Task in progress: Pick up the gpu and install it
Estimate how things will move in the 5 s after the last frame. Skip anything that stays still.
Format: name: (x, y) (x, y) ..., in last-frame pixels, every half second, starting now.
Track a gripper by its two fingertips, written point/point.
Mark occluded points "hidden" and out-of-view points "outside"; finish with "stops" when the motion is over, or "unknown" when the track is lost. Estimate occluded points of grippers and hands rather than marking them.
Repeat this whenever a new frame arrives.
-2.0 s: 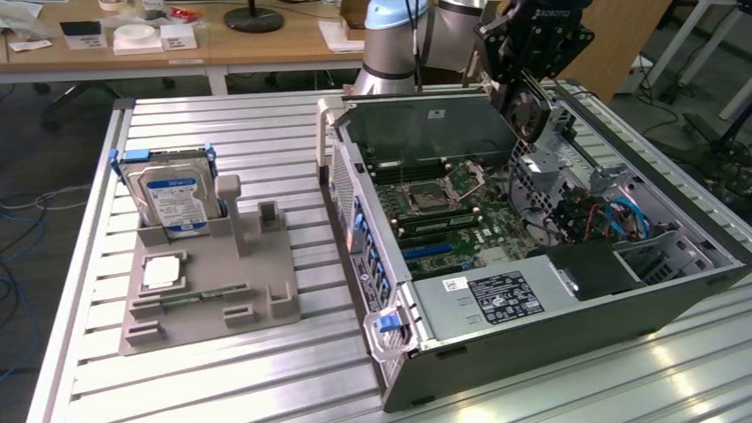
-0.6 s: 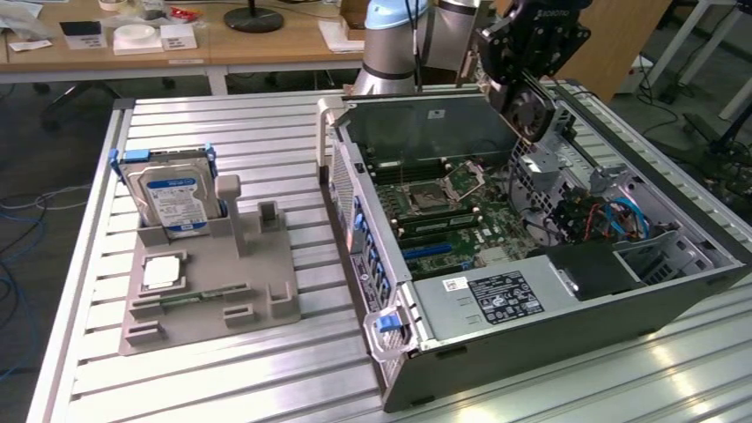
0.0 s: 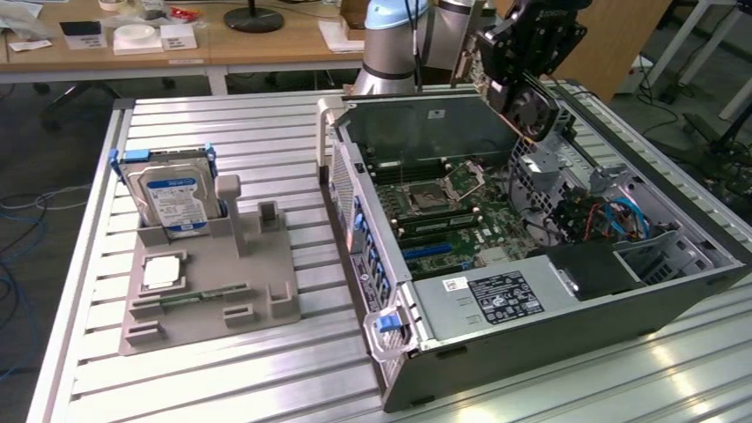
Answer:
graphics card: (515, 96) (514, 96) (513, 95) (511, 94) (510, 92) (509, 92) (507, 91) stops

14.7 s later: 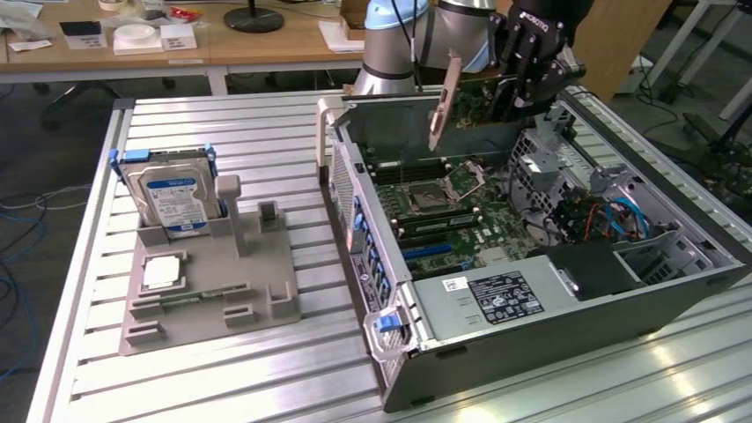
graphics card: (498, 100) (498, 100) (498, 100) (498, 100) (497, 102) (495, 105) (492, 109) (489, 114) (485, 120) (478, 127) (475, 137)
gripper: (499, 109)/(508, 118) (499, 110)/(508, 119) (499, 110)/(508, 119) (499, 110)/(508, 119) (499, 112)/(507, 121) (498, 116)/(505, 125) (495, 121)/(503, 130) (491, 126)/(498, 135) (489, 132)/(495, 141) (480, 138)/(487, 148) (476, 145)/(482, 155)

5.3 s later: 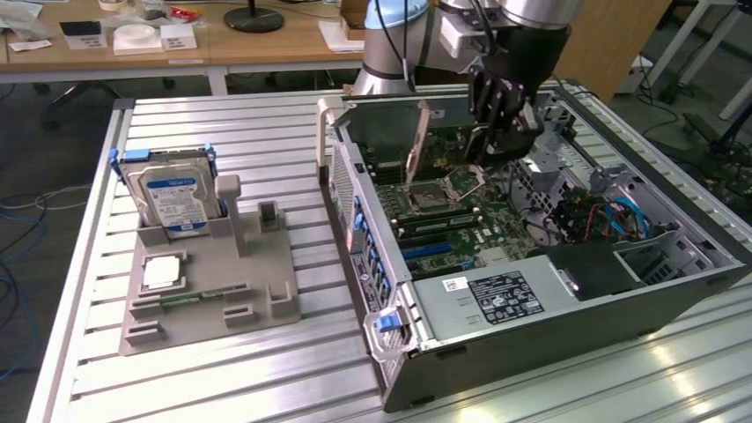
graphics card: (474, 142) (467, 150) (461, 157) (457, 164) (454, 170) (451, 176) (449, 182) (447, 188) (444, 193) stops
gripper: (477, 151)/(483, 161) (477, 161)/(483, 170) (467, 167)/(473, 177) (463, 173)/(469, 182) (460, 178)/(466, 187) (458, 183)/(464, 193) (456, 188)/(462, 197) (455, 192)/(460, 202) (453, 197)/(458, 207) stops

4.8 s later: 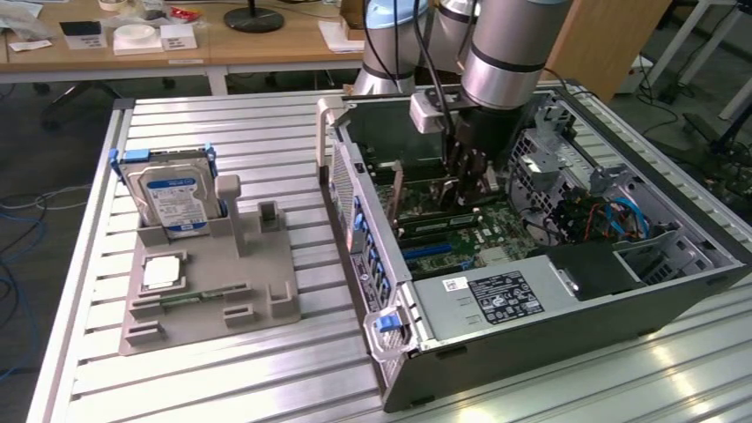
graphics card: (443, 196) (444, 198) (441, 203) (439, 207) (439, 211) (438, 213) (437, 216) (436, 218) (435, 220) stops
gripper: (452, 201)/(457, 210) (453, 204)/(458, 214) (453, 208)/(459, 218) (449, 213)/(454, 223) (449, 217)/(454, 227) (447, 219)/(452, 229) (447, 221)/(452, 231) (445, 223)/(450, 233) (444, 226)/(449, 236) (441, 230)/(445, 240) (440, 231)/(444, 241)

